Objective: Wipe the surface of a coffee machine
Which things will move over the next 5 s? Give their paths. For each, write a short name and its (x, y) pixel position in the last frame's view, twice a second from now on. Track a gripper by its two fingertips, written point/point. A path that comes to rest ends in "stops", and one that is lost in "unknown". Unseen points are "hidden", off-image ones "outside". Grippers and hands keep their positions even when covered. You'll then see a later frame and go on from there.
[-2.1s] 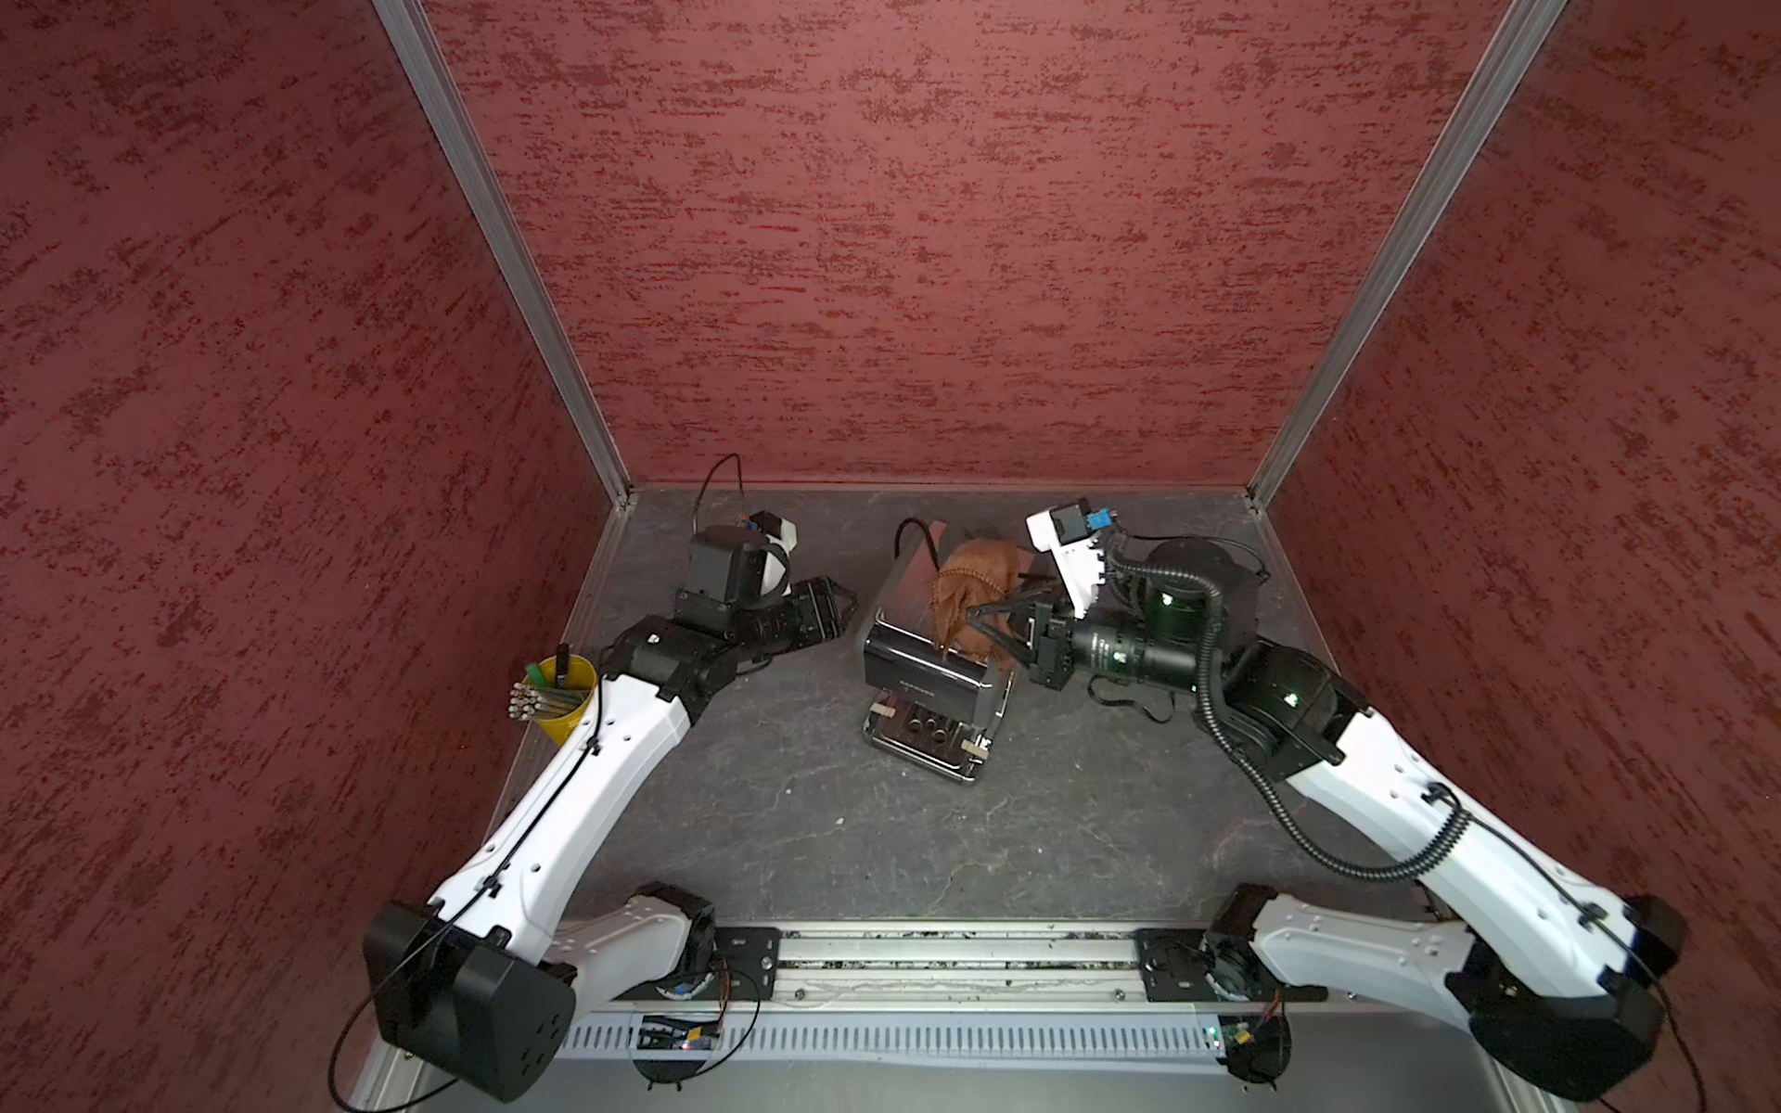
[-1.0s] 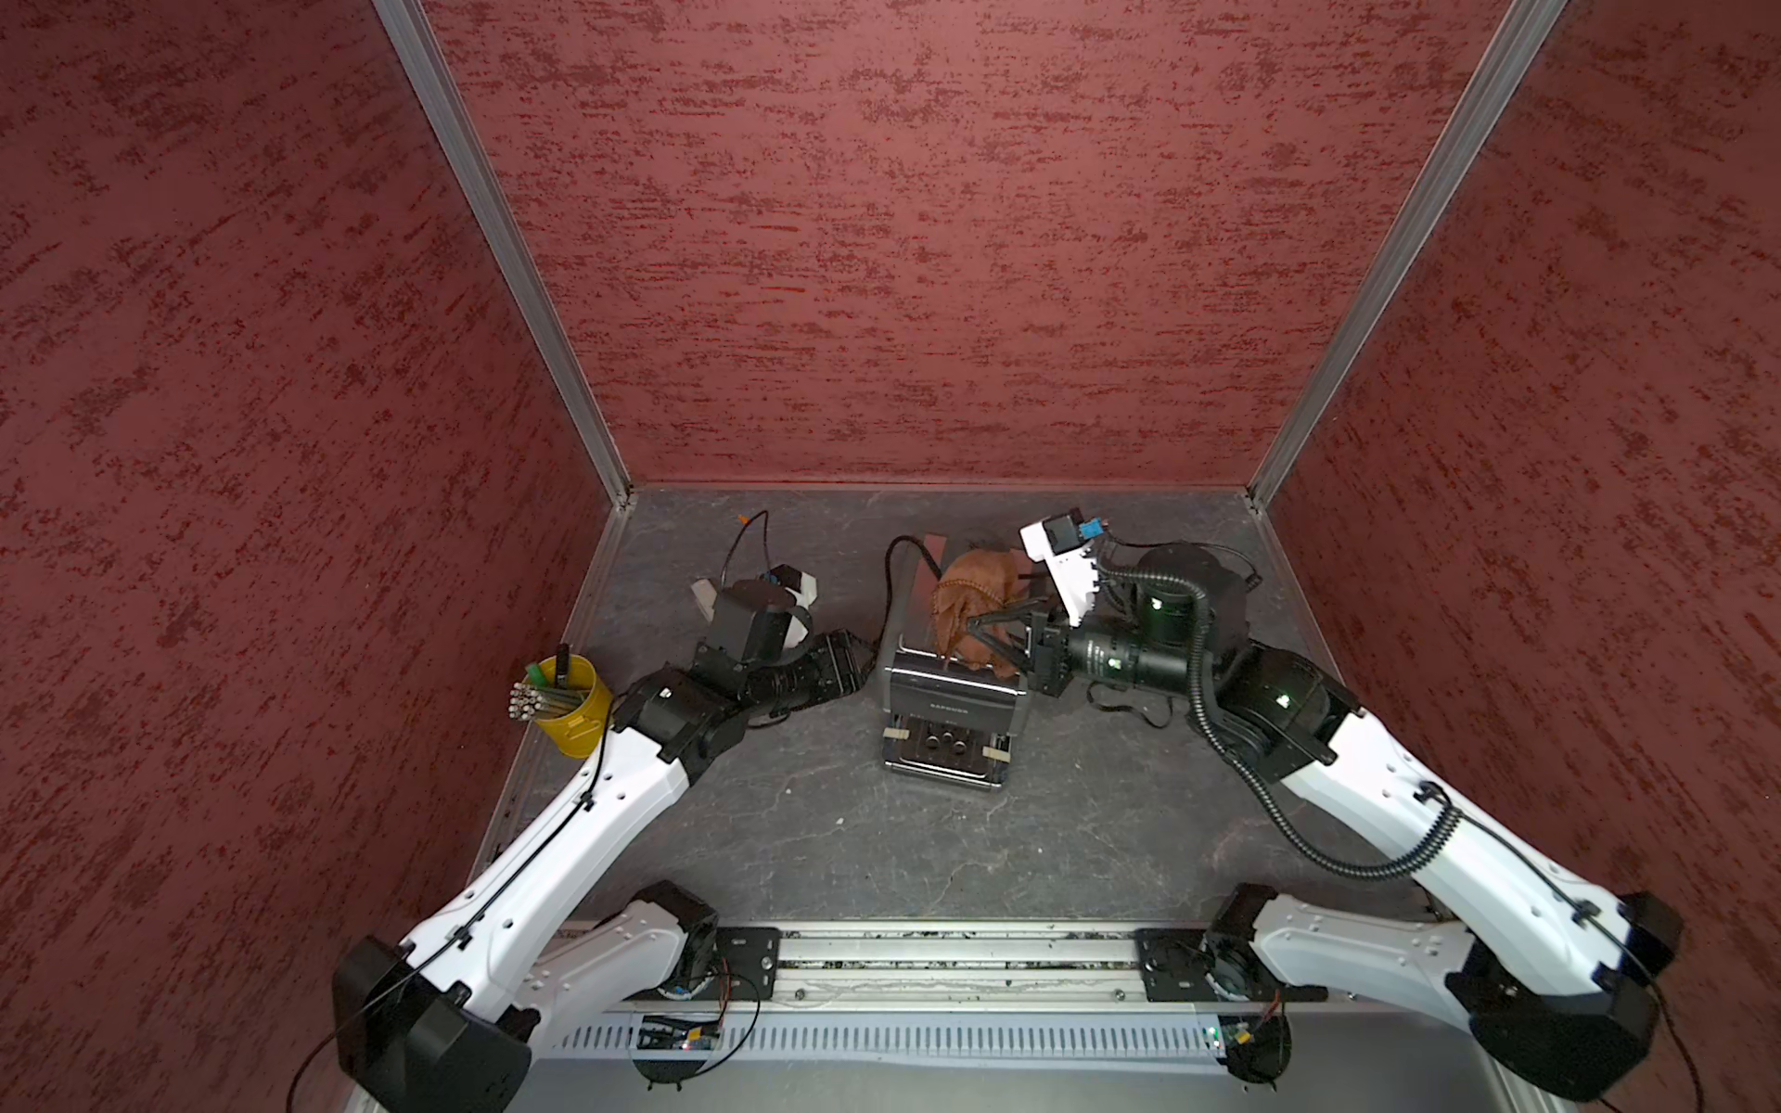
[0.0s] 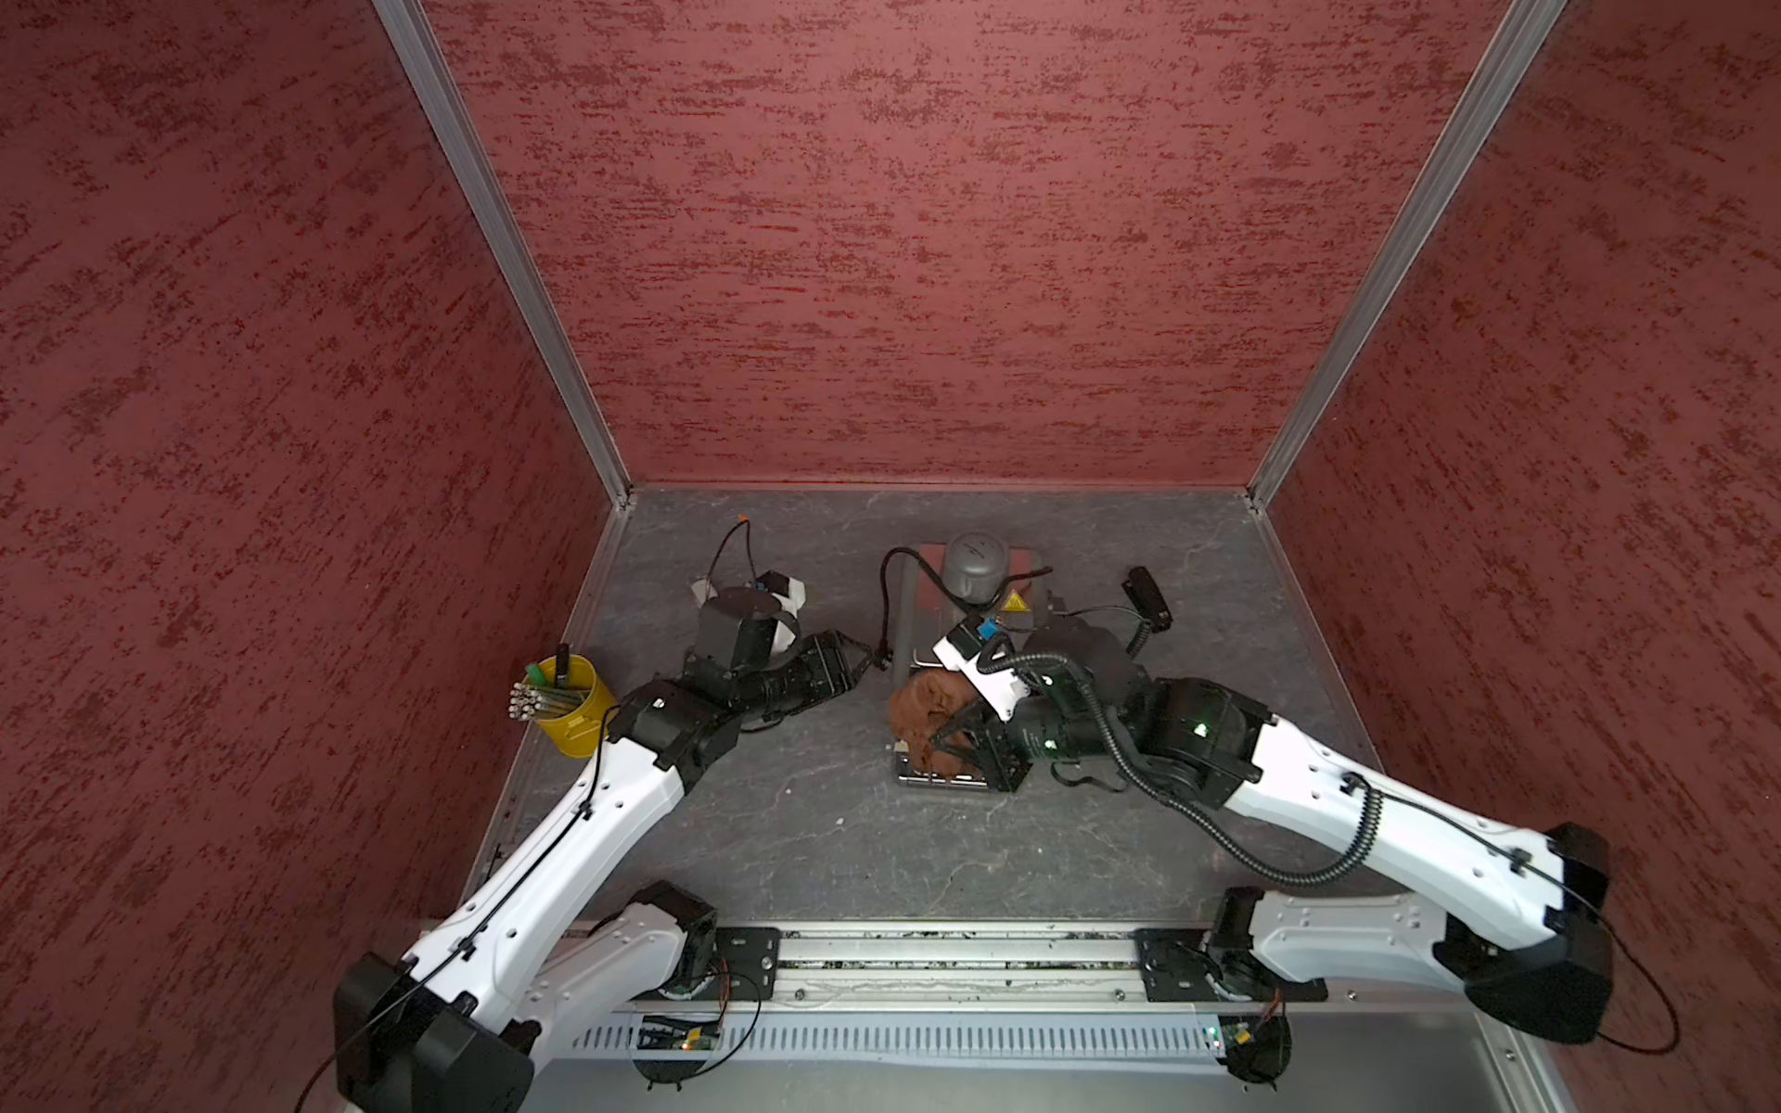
brown cloth: (932, 721) (953, 731) (1013, 743) (941, 740) (930, 737) (1007, 743) (1060, 743) (1074, 640) (1049, 526) (1074, 579) (1077, 648)
robot's right gripper: (933, 739)/(936, 735) (960, 743)/(964, 739) (1015, 753)/(1020, 750) (944, 747)/(948, 744) (932, 744)/(937, 741) (1022, 752)/(1027, 750) (1074, 742)/(1080, 740) (1081, 653)/(1086, 652) (1060, 542)/(1066, 541) (1078, 610)/(1083, 609) (1062, 674)/(1067, 674)

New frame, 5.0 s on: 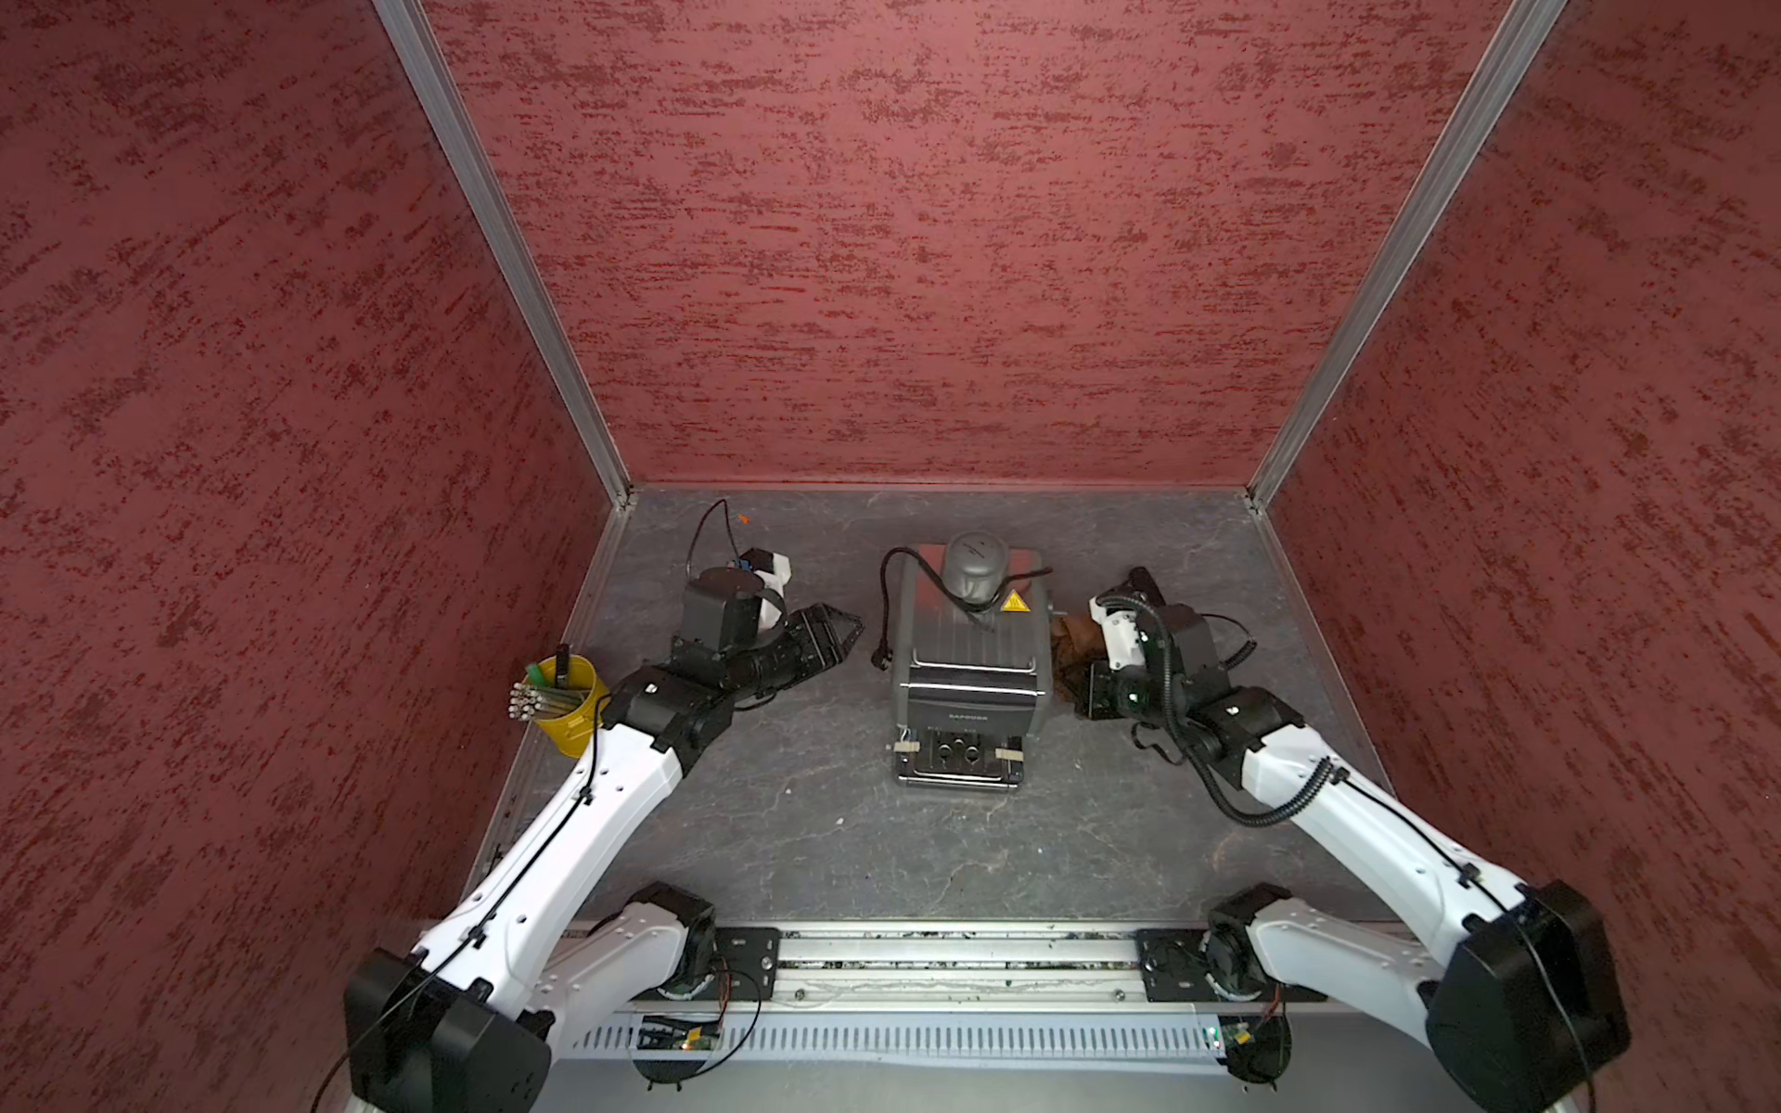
brown cloth: (1077, 648) (1074, 693) (1052, 743) (1013, 766) (971, 773) (949, 771) (940, 773) (958, 767) (987, 761) (980, 769) (999, 786)
robot's left gripper: (829, 640)/(861, 624) (828, 641)/(860, 624) (828, 648)/(859, 632) (829, 657)/(860, 640) (828, 656)/(858, 639) (823, 654)/(854, 637) (819, 658)/(850, 641) (823, 660)/(853, 642) (827, 662)/(857, 645) (827, 668)/(858, 654) (845, 761)/(873, 760)
robot's right gripper: (1062, 674)/(1067, 674) (1044, 706)/(1048, 707) (1028, 741)/(1032, 741) (1009, 777)/(1012, 777) (970, 789)/(973, 789) (943, 786)/(946, 786) (932, 789)/(936, 789) (959, 767)/(962, 767) (989, 746)/(992, 746) (985, 767)/(988, 766) (1001, 799)/(1003, 797)

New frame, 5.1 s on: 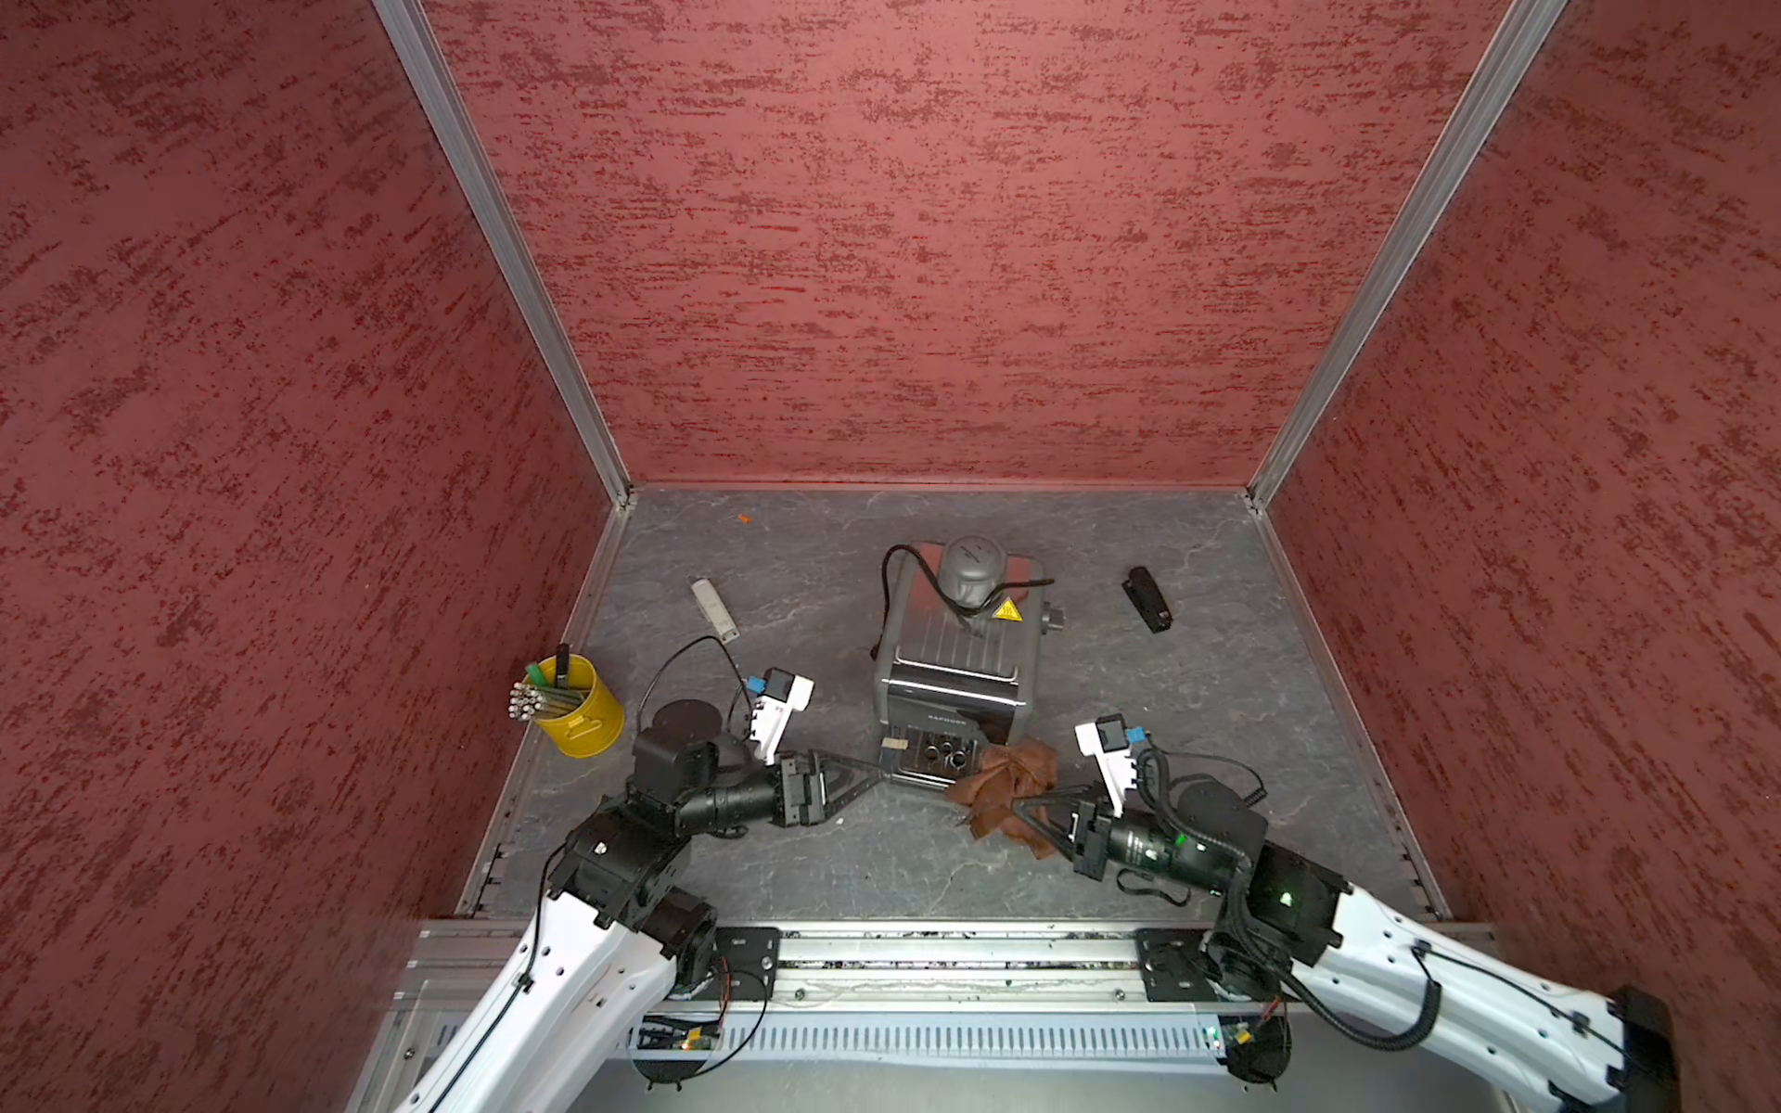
brown cloth: (1005, 790) (991, 794) (966, 792) (954, 794) (949, 789) (949, 787) (904, 735) (833, 638) (842, 616) (855, 641) (853, 636)
robot's left gripper: (855, 773)/(881, 774) (952, 783)/(974, 803) (967, 765)/(984, 786) (972, 770)/(974, 773) (949, 749)/(958, 758) (966, 761)/(967, 761) (906, 703)/(907, 703) (809, 586)/(811, 585) (842, 585)/(843, 583) (870, 638)/(872, 637) (863, 572)/(865, 571)
robot's right gripper: (1011, 808)/(1013, 806) (993, 814)/(994, 810) (974, 813)/(974, 808) (965, 808)/(965, 804) (971, 805)/(972, 800) (964, 808)/(964, 803) (972, 758)/(982, 730) (958, 615)/(989, 591) (961, 551)/(1008, 538) (970, 568)/(1017, 558) (970, 568)/(1016, 558)

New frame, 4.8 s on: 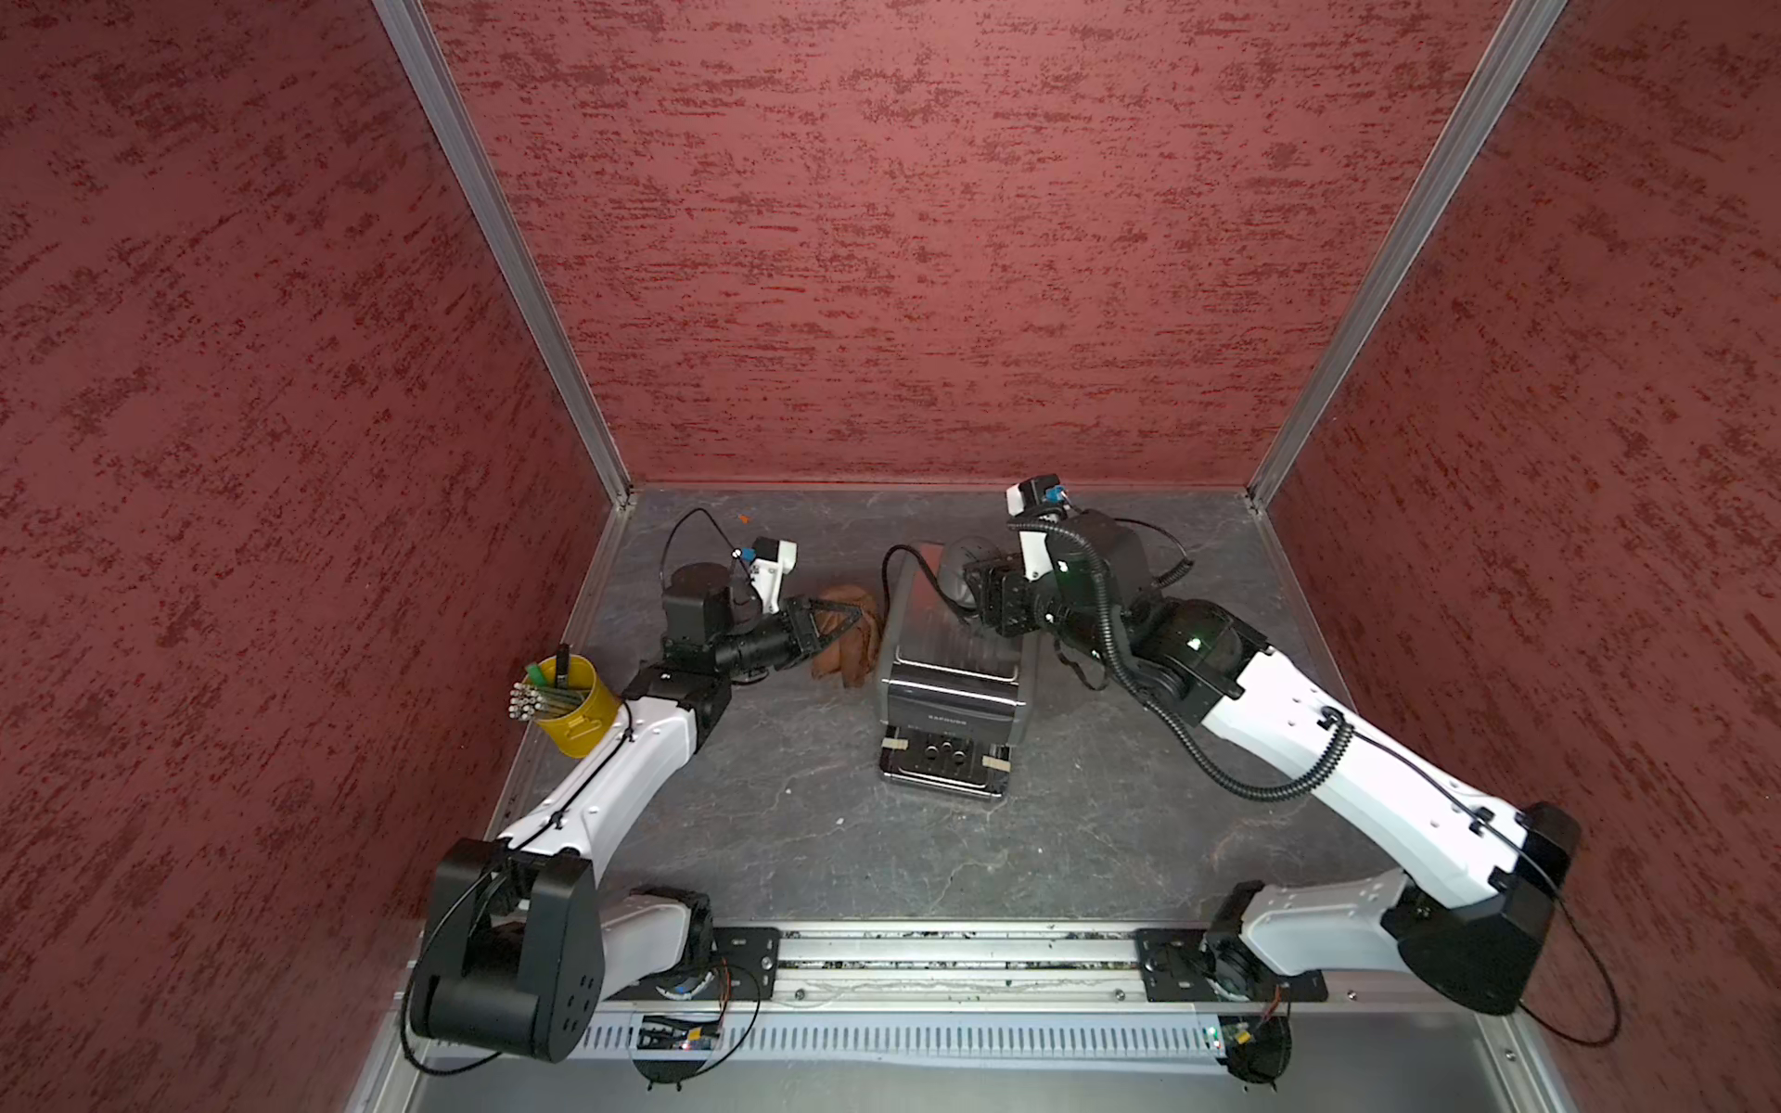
brown cloth: (849, 634) (860, 637) (858, 679) (862, 710) (887, 748) (909, 772) (966, 781) (982, 786) (971, 795) (941, 794) (875, 758)
robot's left gripper: (857, 613)/(858, 612) (874, 621)/(876, 620) (880, 676)/(881, 675) (880, 678)/(882, 677) (886, 720)/(888, 719) (903, 744)/(905, 743) (968, 748)/(971, 748) (991, 751)/(993, 751) (970, 770)/(973, 770) (947, 772)/(949, 772) (863, 733)/(865, 733)

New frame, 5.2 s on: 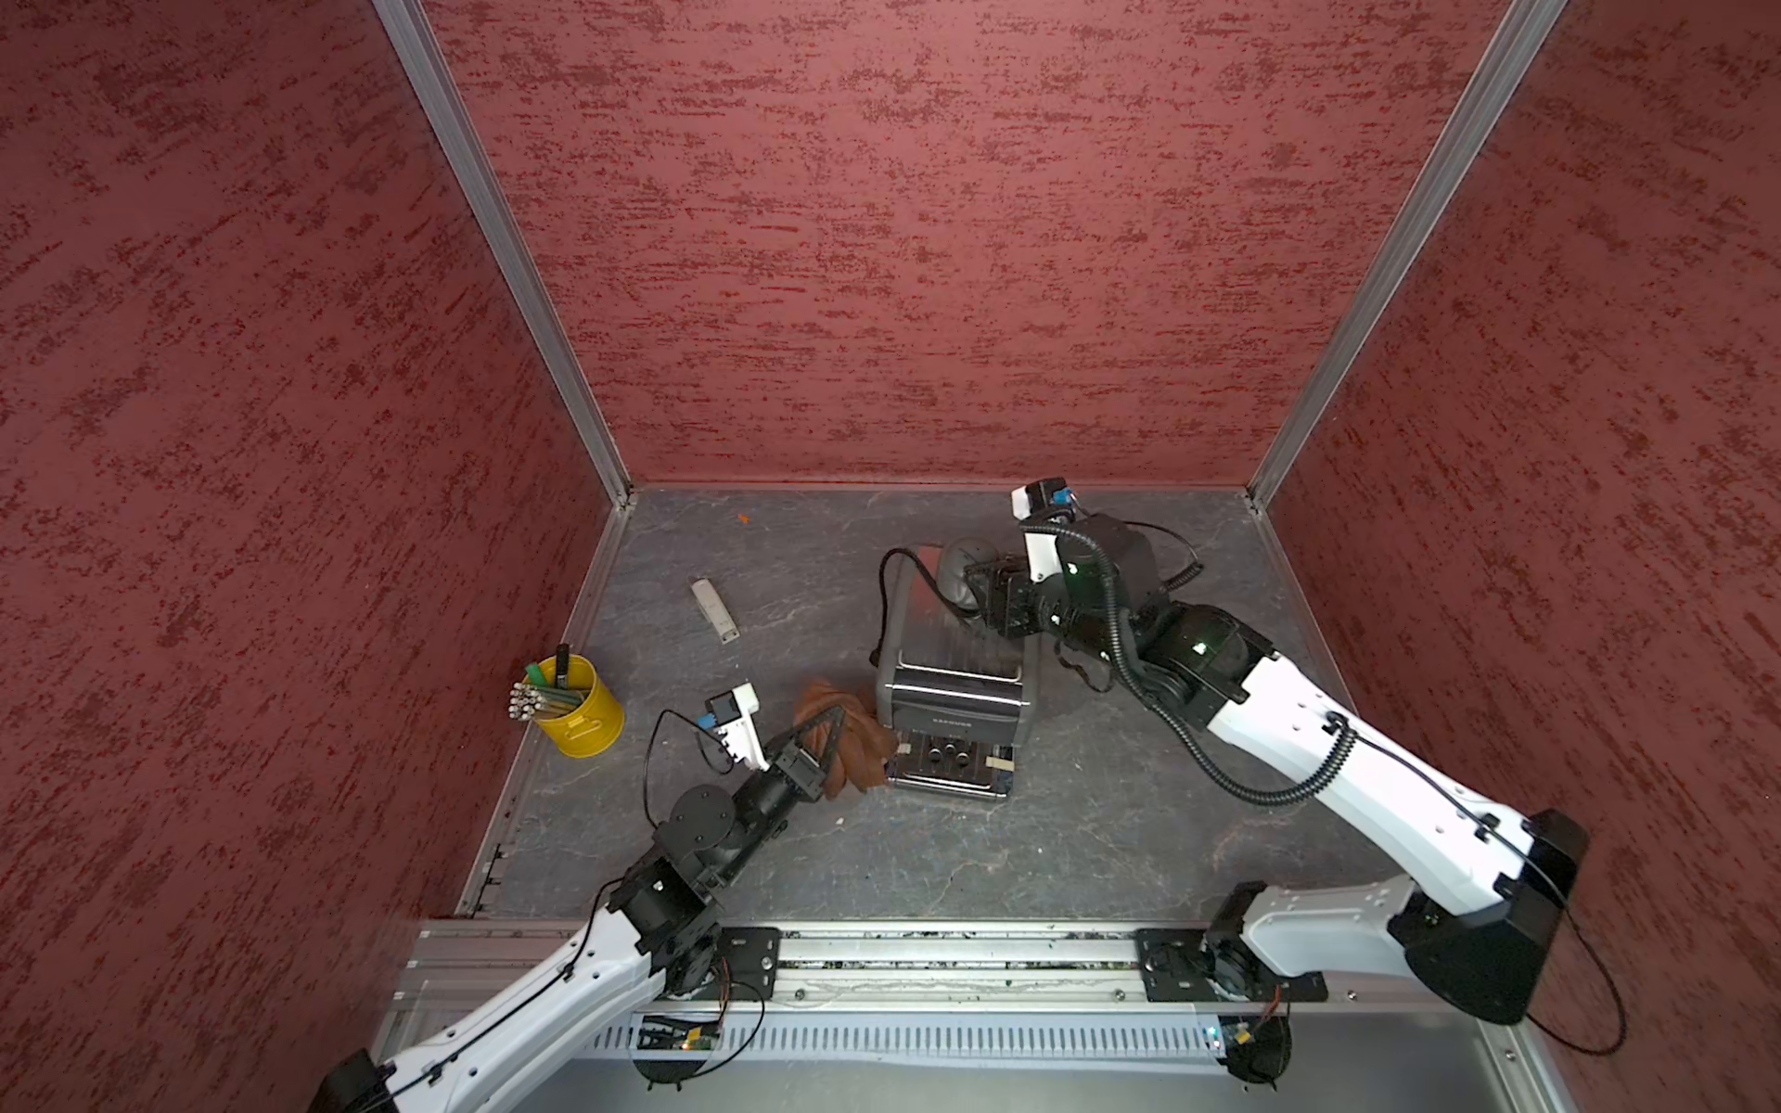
brown cloth: (846, 740) (877, 737) (912, 754) (951, 778) (990, 784) (989, 781) (931, 764) (900, 778) (897, 800) (905, 804) (924, 806)
robot's left gripper: (840, 712)/(841, 712) (880, 700)/(882, 699) (912, 723)/(913, 724) (946, 746)/(948, 747) (994, 744)/(996, 746) (979, 742)/(982, 743) (926, 732)/(929, 732) (884, 751)/(886, 753) (924, 801)/(926, 803) (918, 786)/(918, 790) (933, 785)/(934, 789)
robot's right gripper: (966, 574)/(1004, 567) (962, 573)/(999, 565) (966, 571)/(1007, 563) (968, 583)/(1011, 572) (984, 587)/(1028, 576) (987, 604)/(1031, 591) (1012, 600)/(1060, 589) (1007, 648)/(1041, 624) (973, 759)/(984, 713) (935, 829)/(938, 773) (915, 825)/(915, 809)

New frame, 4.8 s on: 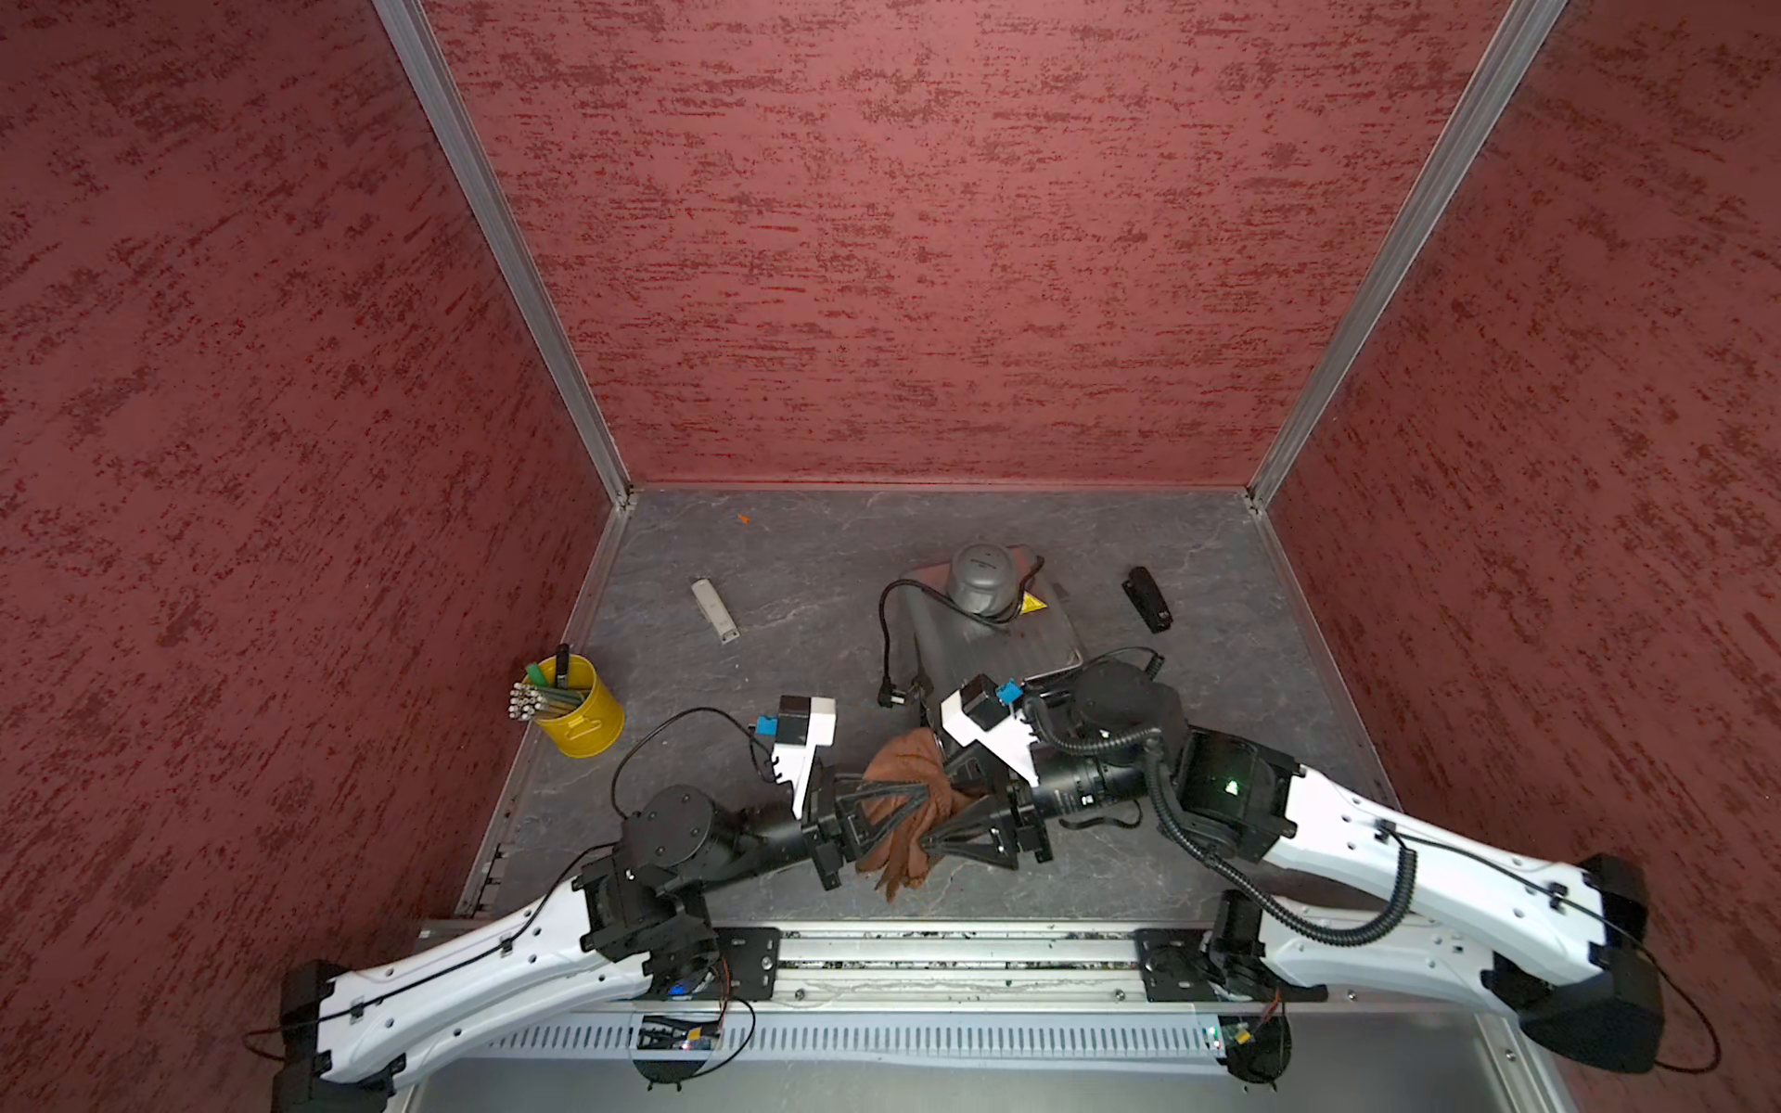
brown cloth: (910, 807) (945, 805) (1010, 840) (1027, 782) (1042, 771) (1043, 765) (1082, 740) (1121, 716) (1152, 701) stops
robot's left gripper: (929, 784)/(930, 788) (902, 746)/(914, 794) (864, 695)/(900, 733) (868, 707)/(904, 736) (865, 707)/(902, 735) (866, 711)/(903, 737) (861, 712)/(898, 736) (802, 694)/(853, 686) (737, 684)/(792, 657) (645, 673)/(700, 637) (666, 672)/(726, 655)
robot's right gripper: (920, 845)/(918, 795) (934, 817)/(935, 810) (1011, 855)/(1015, 851) (1028, 787)/(1033, 785) (1040, 766)/(1045, 765) (1033, 752)/(1037, 751) (1057, 769)/(1062, 770) (1145, 709)/(1151, 712) (1139, 669)/(1202, 703) (1199, 616)/(1265, 653) (1180, 640)/(1248, 657)

